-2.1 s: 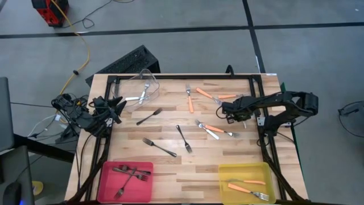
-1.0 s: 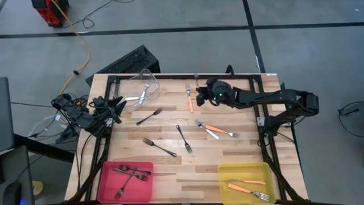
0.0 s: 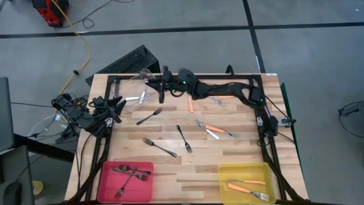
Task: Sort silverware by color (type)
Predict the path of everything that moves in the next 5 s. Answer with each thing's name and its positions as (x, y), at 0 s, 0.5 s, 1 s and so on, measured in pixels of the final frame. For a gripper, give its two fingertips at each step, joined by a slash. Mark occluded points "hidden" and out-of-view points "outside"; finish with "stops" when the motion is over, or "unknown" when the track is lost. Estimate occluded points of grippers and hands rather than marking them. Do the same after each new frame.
white-handled fork: (146, 79) (141, 77) (143, 77) (144, 75) (145, 73) (146, 71) (147, 77) (147, 78) (147, 78) (146, 86) (146, 89)
robot's right gripper: (145, 83)/(146, 81) (141, 81)/(141, 79) (142, 81)/(143, 80) (144, 81)/(144, 79) (139, 76)/(140, 74) (144, 76)/(145, 75) (146, 82)/(147, 81) stops

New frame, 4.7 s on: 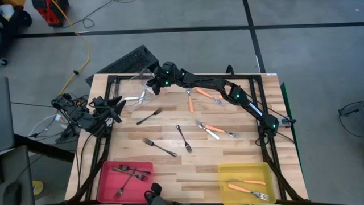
orange-handled fork: (222, 131) (222, 131) (222, 131) (222, 131) (222, 131) (222, 131) (222, 131) (222, 131) (222, 131) (220, 129) (215, 122)
robot's right gripper: (146, 85)/(147, 82) (144, 81)/(146, 78) (162, 71)/(163, 67) (204, 73)/(206, 69) (218, 92)/(220, 88) (231, 124)/(234, 118) (217, 129)/(219, 122) (217, 134)/(219, 128) (219, 132)/(220, 129) (218, 130)/(219, 129) (213, 124)/(214, 122)

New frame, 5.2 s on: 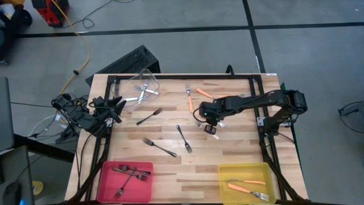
orange-handled fork: (213, 118) (207, 124) (209, 153) (232, 171) (248, 177) (247, 181) (245, 182) stops
robot's right gripper: (208, 121)/(209, 119) (198, 128)/(198, 126) (199, 156)/(199, 154) (232, 174)/(233, 171) (243, 178)/(244, 176) (243, 182)/(243, 180) (243, 181)/(243, 178) (239, 185)/(239, 182) stops

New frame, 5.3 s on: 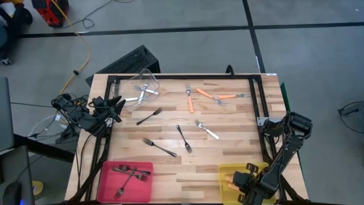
robot's right gripper: (241, 186)/(242, 182) (240, 186)/(241, 180) (231, 176)/(233, 170) (212, 147)/(212, 141) (188, 104)/(191, 101) (189, 98)/(194, 95) (190, 98)/(194, 96) (185, 103)/(189, 100) (185, 102)/(191, 98) (186, 103)/(192, 100) (186, 105)/(191, 103)

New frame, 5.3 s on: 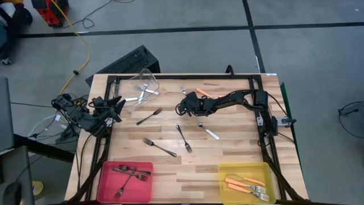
orange-handled fork: (188, 100) (189, 100) (187, 98) (182, 100) (174, 122) (175, 145) (191, 155) (220, 158) (239, 170) (249, 180) (248, 183)
robot's right gripper: (188, 105)/(190, 104) (188, 104)/(190, 104) (186, 100)/(188, 99) (179, 105)/(181, 103) (174, 124)/(175, 122) (181, 147)/(181, 144) (193, 155)/(193, 152) (223, 163)/(224, 159) (246, 177)/(248, 174) (252, 186)/(254, 183) (251, 188)/(253, 185)

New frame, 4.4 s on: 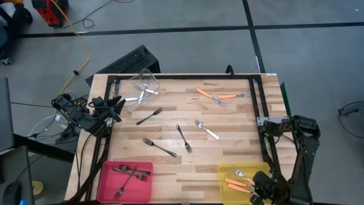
orange-handled fork: (249, 180) (248, 182) (246, 183) (245, 184) (245, 186) stops
robot's right gripper: (253, 184)/(255, 181) (251, 188)/(253, 185) (250, 189)/(252, 186) (251, 191)/(252, 188) (252, 193)/(253, 190) (251, 193)/(252, 189) (251, 194)/(252, 190) (250, 192)/(252, 188) (250, 193)/(252, 186) (245, 190)/(247, 184) (221, 164)/(223, 158)

